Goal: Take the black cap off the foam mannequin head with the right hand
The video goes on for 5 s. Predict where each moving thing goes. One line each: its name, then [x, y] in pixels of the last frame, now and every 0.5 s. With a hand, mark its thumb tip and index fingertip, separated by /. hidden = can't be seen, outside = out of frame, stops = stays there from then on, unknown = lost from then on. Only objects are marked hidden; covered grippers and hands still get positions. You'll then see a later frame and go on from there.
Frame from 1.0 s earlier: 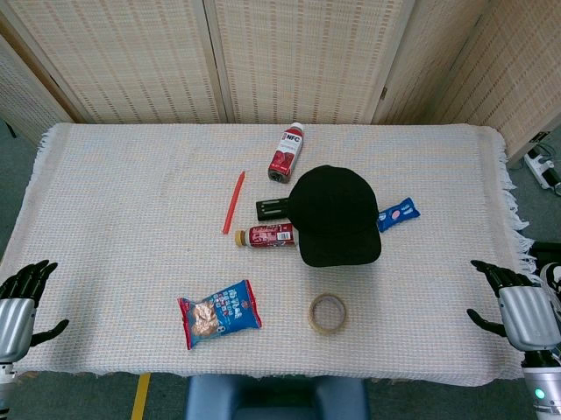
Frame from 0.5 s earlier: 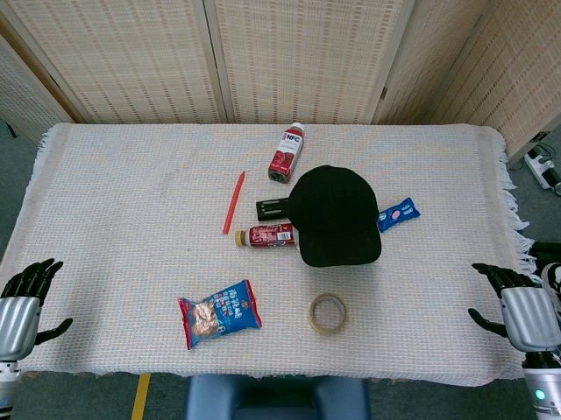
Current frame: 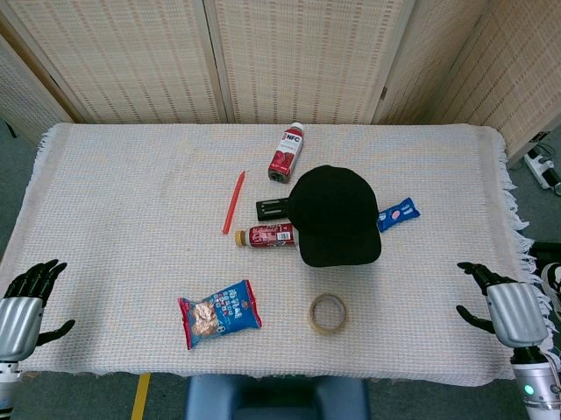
black baseball cap: [335, 216] [335, 216] [335, 216] [332, 214] [335, 196] [353, 158] [412, 175] [410, 211] [393, 228] [396, 232] [397, 233]
left robot hand: [75, 321]/[67, 263] [78, 319]/[71, 262] [75, 318]/[68, 260] [75, 321]/[68, 263] [75, 324]/[68, 266] [78, 324]/[73, 266] [86, 321]/[82, 264] [87, 321]/[82, 264] [84, 323]/[79, 265] [86, 321]/[81, 264] [89, 318]/[81, 262]
right robot hand: [458, 307]/[458, 264] [405, 276]/[401, 236] [363, 264]/[366, 222] [353, 259]/[354, 227] [356, 241]/[359, 213] [370, 207]/[375, 179] [423, 219]/[431, 193] [421, 251]/[429, 227] [403, 273]/[407, 239] [424, 290]/[430, 234] [466, 310]/[468, 261]

